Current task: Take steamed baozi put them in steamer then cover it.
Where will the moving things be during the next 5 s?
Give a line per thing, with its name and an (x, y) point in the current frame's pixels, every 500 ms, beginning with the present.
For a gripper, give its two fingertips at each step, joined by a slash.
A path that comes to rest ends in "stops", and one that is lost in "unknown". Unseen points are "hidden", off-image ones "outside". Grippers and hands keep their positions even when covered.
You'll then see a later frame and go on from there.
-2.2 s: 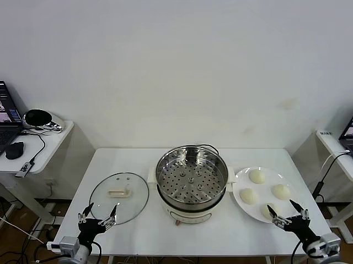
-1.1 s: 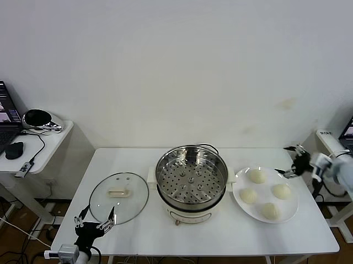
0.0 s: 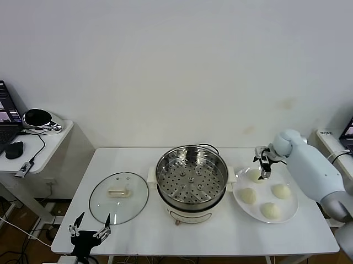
white baozi: (257, 176) (257, 176) (257, 175) (256, 165) (240, 150) (206, 146) (194, 153) (191, 157) (190, 161) stops
right gripper: (258, 179)/(253, 162) (259, 182)/(254, 165) (259, 182)/(255, 167) (257, 172)/(255, 158) (242, 156)/(237, 144) (212, 151)/(200, 140) (202, 155)/(187, 150) (201, 158)/(182, 154) (202, 161)/(178, 156) (209, 152)/(189, 140) (251, 164)/(241, 144)

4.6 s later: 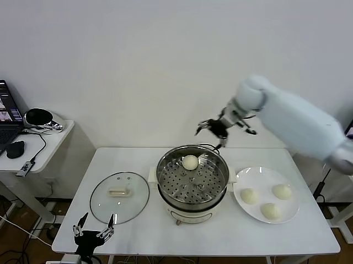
white baozi: (249, 196) (249, 196) (249, 196) (249, 196) (249, 196) (248, 195) (248, 178) (232, 163) (198, 161) (180, 170) (175, 175)
left gripper: (88, 212)/(113, 213) (90, 215)/(115, 216) (91, 218)/(116, 219) (92, 220)/(116, 222) (93, 221)/(116, 222) (93, 221)/(117, 223) (91, 216)/(116, 218) (88, 211)/(113, 212) (83, 206)/(109, 207) (83, 203)/(109, 202) (84, 202)/(110, 201)
right gripper: (213, 150)/(195, 135) (260, 167)/(252, 146) (257, 186)/(251, 166) (253, 202)/(248, 183) (250, 204)/(245, 185) (250, 203)/(247, 187) (249, 186)/(246, 170) (234, 171)/(231, 155) (201, 170)/(197, 153) (183, 178)/(178, 161) (179, 183)/(173, 165)

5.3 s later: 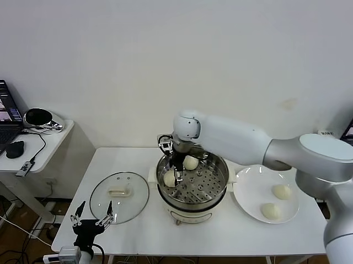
white baozi: (270, 211) (270, 211) (270, 211) (270, 211) (270, 211) (270, 211) (270, 211) (270, 208) (265, 199) (238, 186) (211, 174)
left gripper: (85, 201)/(111, 200) (88, 201)/(114, 200) (92, 205)/(117, 205) (93, 208)/(118, 209) (93, 211)/(118, 212) (94, 212)/(119, 213) (95, 212)/(120, 212) (96, 211)/(121, 212) (99, 208)/(124, 209) (97, 208)/(122, 209) (94, 208)/(120, 209)
right gripper: (176, 185)/(170, 167) (211, 167)/(203, 147) (264, 185)/(255, 163) (279, 207)/(270, 186) (281, 216)/(272, 196) (278, 219)/(270, 199) (275, 219)/(268, 200) (273, 216)/(268, 201) (269, 205)/(264, 192) (244, 190)/(234, 180) (220, 174)/(205, 168)

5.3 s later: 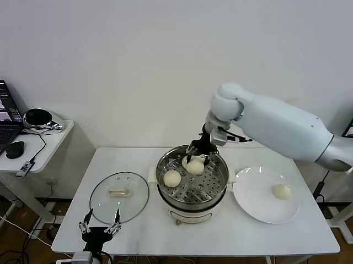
white baozi: (195, 166) (192, 184) (188, 191) stops
left gripper: (93, 208)/(119, 208) (93, 207)/(119, 207) (94, 207)/(119, 207) (93, 208)/(119, 208) (95, 209)/(120, 209) (96, 212)/(121, 213) (96, 215)/(120, 215) stops
right gripper: (205, 164)/(188, 161) (201, 182)/(184, 180) (197, 189)/(179, 190) (205, 175)/(181, 170) (249, 173)/(233, 158) (278, 182)/(268, 163) (288, 193)/(280, 174) (286, 197)/(277, 179) (286, 199)/(277, 181) (286, 200)/(278, 183) (284, 195)/(279, 181)

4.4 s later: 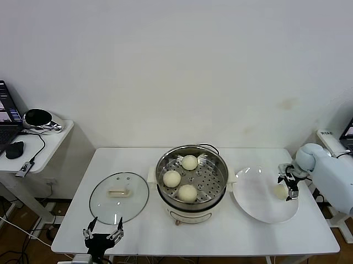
white baozi: (281, 191) (281, 188) (270, 173) (240, 158) (211, 158) (205, 171) (206, 175) stops
left gripper: (97, 217)/(122, 217) (97, 216)/(122, 216) (97, 211)/(122, 211) (95, 205)/(120, 205) (93, 202)/(117, 202) (95, 203)/(119, 203) (94, 201)/(119, 202) (95, 201)/(120, 200) (98, 203)/(122, 200) (99, 194)/(119, 198) (101, 185)/(117, 195)
right gripper: (286, 201)/(278, 183) (284, 196)/(279, 181) (272, 180)/(268, 167) (243, 164)/(238, 151) (213, 166)/(209, 151) (207, 179)/(203, 163) (210, 180)/(202, 162) (212, 156)/(201, 137) (215, 124)/(227, 106) (235, 147)/(251, 137) (255, 170)/(274, 167)

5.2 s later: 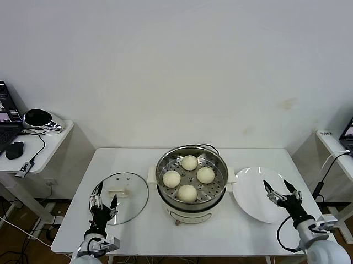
glass lid with cream handle: (119, 199) (119, 199) (119, 199) (119, 199) (119, 199) (120, 197) (118, 197) (110, 196) (94, 189) (110, 174) (163, 164)
left gripper: (102, 182)/(116, 194) (109, 182)/(115, 196) (109, 178)/(113, 192) (109, 175)/(113, 191) (110, 172)/(114, 191) (111, 174)/(114, 191) (113, 180)/(113, 189) (103, 179)/(104, 188) (83, 170)/(86, 180) (95, 153)/(99, 165) (148, 142)/(150, 155)
right gripper: (263, 179)/(283, 179) (265, 185)/(286, 185) (266, 188)/(287, 188) (265, 189)/(285, 189) (265, 190)/(286, 190) (266, 192)/(286, 193) (265, 194)/(286, 194) (267, 189)/(288, 190) (269, 187)/(290, 188) (266, 189)/(287, 190) (268, 192)/(288, 194)

